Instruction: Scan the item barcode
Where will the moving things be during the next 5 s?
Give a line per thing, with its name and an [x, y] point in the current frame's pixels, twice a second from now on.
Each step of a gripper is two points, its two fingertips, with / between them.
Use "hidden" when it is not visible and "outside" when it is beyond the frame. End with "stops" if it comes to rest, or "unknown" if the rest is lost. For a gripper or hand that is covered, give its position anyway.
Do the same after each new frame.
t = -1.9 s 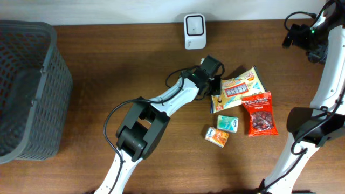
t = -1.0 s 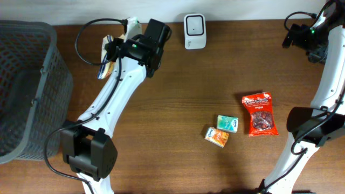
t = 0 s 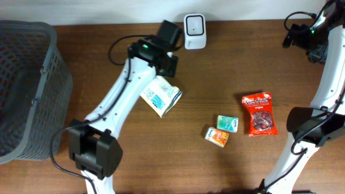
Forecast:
yellow snack bag: [158, 93] [176, 93] [189, 92] [184, 86] [184, 88] stops
robot's left gripper: [161, 67]/[163, 67] [188, 96]/[188, 96] [189, 95]/[189, 95] [155, 93]/[155, 93] [204, 76]/[204, 76] [214, 90]/[214, 90] [184, 90]/[184, 90] [136, 46]/[164, 45] [132, 66]/[157, 66] [133, 71]/[158, 71] [133, 71]/[158, 71]
robot's right gripper: [285, 46]/[312, 58] [285, 46]/[312, 58] [285, 46]/[312, 58] [285, 46]/[312, 58] [285, 46]/[312, 58] [285, 46]/[312, 58] [285, 46]/[312, 58] [284, 45]/[311, 57] [210, 68]/[231, 71] [195, 81]/[211, 82] [206, 79]/[206, 79]

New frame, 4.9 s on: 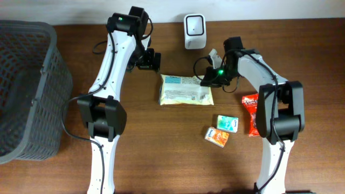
yellow snack bag: [186, 90] [191, 78] [200, 76] [227, 70] [185, 89] [185, 89] [184, 88] [185, 84] [188, 80] [187, 72] [190, 71]
robot's left gripper: [133, 71]/[158, 71] [133, 70]/[158, 70] [134, 70]/[158, 70] [134, 70]/[158, 70] [130, 70]/[155, 69] [121, 69]/[146, 67] stops
robot's right gripper: [203, 85]/[203, 85] [202, 64]/[203, 64] [201, 58]/[201, 58] [218, 55]/[218, 55] [169, 68]/[193, 67] [189, 93]/[197, 74] [187, 93]/[188, 78] [191, 79]/[193, 76] [186, 92]/[190, 71] [188, 79]/[188, 79] [180, 72]/[197, 57]

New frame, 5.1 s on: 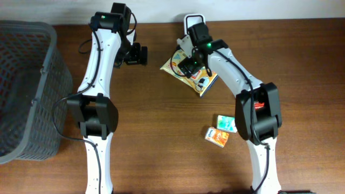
yellow snack bag: [190, 72] [185, 78] [183, 89] [183, 92] [183, 92] [182, 91] [193, 40] [198, 25] [247, 23] [320, 66] [336, 97]
robot's left gripper: [122, 66]/[146, 65] [122, 66]/[146, 64] [122, 66]/[146, 64] [121, 68]/[146, 66] [113, 73]/[138, 70] [113, 73]/[138, 70] [113, 71]/[138, 68] [113, 71]/[138, 67] [114, 70]/[138, 67] [114, 70]/[139, 67] [118, 70]/[142, 66]
robot's right gripper: [184, 70]/[201, 56] [182, 84]/[195, 69] [186, 91]/[193, 79] [186, 87]/[193, 79] [178, 98]/[192, 81] [182, 97]/[187, 88] [190, 41]/[191, 41] [200, 26]/[200, 26] [225, 14]/[225, 14] [337, 75]/[337, 75] [331, 83]/outside

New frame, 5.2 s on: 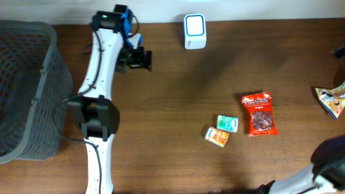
red snack packet: [260, 114] [260, 114] [260, 114] [229, 97] [187, 75] [144, 53] [177, 80] [183, 89] stops
teal tissue pack: [227, 123] [227, 123] [227, 123] [226, 123] [223, 121] [220, 120] stops
robot's left gripper: [128, 72]/[153, 71] [177, 83]/[201, 90] [233, 95]/[252, 105] [249, 108]/[249, 108] [216, 66]/[216, 66] [144, 54]/[144, 54] [187, 89]/[187, 89] [172, 71]/[184, 75] [179, 92]/[179, 92] [192, 90]/[192, 90] [185, 84]/[185, 84]
robot's right gripper: [332, 51]/outside [262, 79]/[286, 92] [292, 80]/[315, 97] stops

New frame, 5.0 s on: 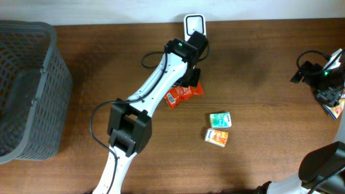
red snack packet: [183, 91] [184, 91] [185, 92] [183, 91] [183, 91] [191, 91] [195, 93] [197, 95] [198, 96] [189, 100] [216, 90]
teal tissue pack: [220, 120] [220, 120] [220, 120] [220, 120] [220, 120] [220, 120] [220, 120] [220, 120] [220, 120] [220, 120] [227, 121]
robot's left gripper: [185, 84]/[185, 84] [182, 89]/[182, 89] [187, 83]/[187, 83] [162, 66]/[186, 70] [135, 76]/[157, 73] [167, 92]/[181, 89] [173, 93]/[180, 90] [167, 94]/[167, 94] [152, 88]/[174, 83] stops
robot's right gripper: [292, 80]/[315, 97] [292, 80]/[315, 97] [292, 80]/[315, 97] [292, 80]/[315, 97] [272, 62]/[291, 77] [230, 69]/[251, 77] [225, 76]/[245, 84] [209, 83]/[228, 90] [209, 87]/[225, 91] [205, 94]/[205, 94] [239, 65]/[239, 65]

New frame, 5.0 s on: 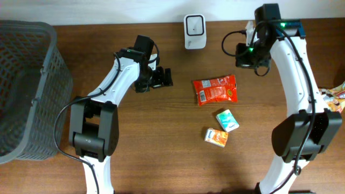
red snack packet: [216, 90] [216, 90] [212, 90] [226, 86] [228, 89] [211, 94] [203, 85] [204, 90] [205, 90] [205, 91] [194, 37]
robot's left gripper: [150, 89]/[172, 85] [160, 91]/[182, 89] [187, 91]/[189, 91] [190, 97]/[193, 97] [157, 85]/[163, 85] [132, 86]/[151, 84] [130, 86]/[153, 84] stops
robot's right gripper: [239, 65]/[239, 65] [228, 86]/[245, 91] [215, 88]/[228, 93] [219, 92]/[220, 92] [232, 94]/[233, 93] [193, 85]/[217, 82] [205, 86]/[208, 86] [203, 82]/[224, 76] [200, 98]/[212, 81] [205, 96]/[210, 89] [195, 33]/[198, 33]

